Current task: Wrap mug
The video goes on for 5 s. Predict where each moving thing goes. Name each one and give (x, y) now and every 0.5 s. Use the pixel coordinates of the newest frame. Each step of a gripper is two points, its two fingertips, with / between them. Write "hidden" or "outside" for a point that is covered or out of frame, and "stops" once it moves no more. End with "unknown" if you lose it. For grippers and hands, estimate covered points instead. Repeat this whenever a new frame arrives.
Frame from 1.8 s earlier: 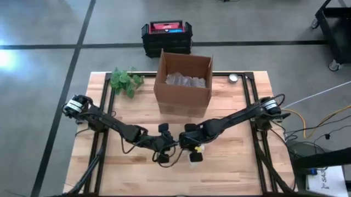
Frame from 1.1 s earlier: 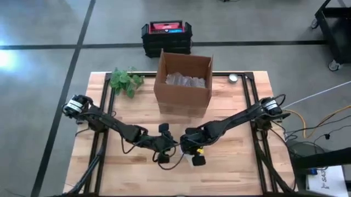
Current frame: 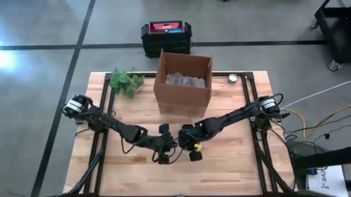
right gripper: (182, 146)/(183, 148) (186, 144)/(187, 146) (187, 143)/(189, 147) (185, 144)/(187, 150) (184, 143)/(186, 148) (184, 143)/(185, 146) (184, 141)/(185, 144) (180, 140)/(182, 145) (180, 141)/(182, 145) (184, 138)/(184, 142) (184, 137)/(184, 143)

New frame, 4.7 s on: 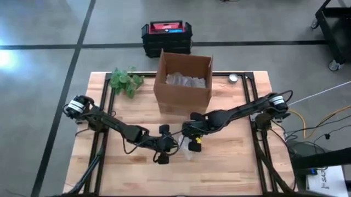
bubble-wrapped mug: (188, 146) (189, 145) (191, 144) (192, 145) (192, 144) (191, 143) (189, 118) (185, 77) hidden hidden hidden
left gripper: (179, 144)/(179, 147) (179, 144)/(179, 147) (179, 144)/(179, 147) (179, 144)/(179, 146) (179, 144)/(179, 146) (178, 144)/(178, 146) (174, 139)/(173, 141) (167, 131)/(167, 133) stops
right gripper: (186, 136)/(186, 141) (184, 138)/(184, 143) (185, 140)/(185, 143) (193, 142)/(195, 146) (192, 142)/(195, 150) (187, 143)/(192, 152) (186, 117)/(188, 127) (185, 75)/(183, 85) (187, 60)/(184, 70) (191, 63)/(188, 72) (196, 67)/(192, 73)

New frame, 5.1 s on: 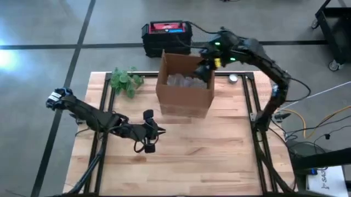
left gripper: (166, 130)/(166, 132) (158, 127)/(158, 129) (150, 125)/(150, 126) (143, 123)/(143, 124) (141, 121)/(141, 122) (139, 119)/(139, 121) (138, 119)/(138, 120) (138, 122)/(138, 123) (140, 113)/(140, 114) stops
right gripper: (196, 67)/(193, 74) (201, 84)/(199, 88) (207, 100)/(205, 103) (212, 116)/(212, 117) (215, 116)/(215, 117) (218, 116)/(218, 117) stops

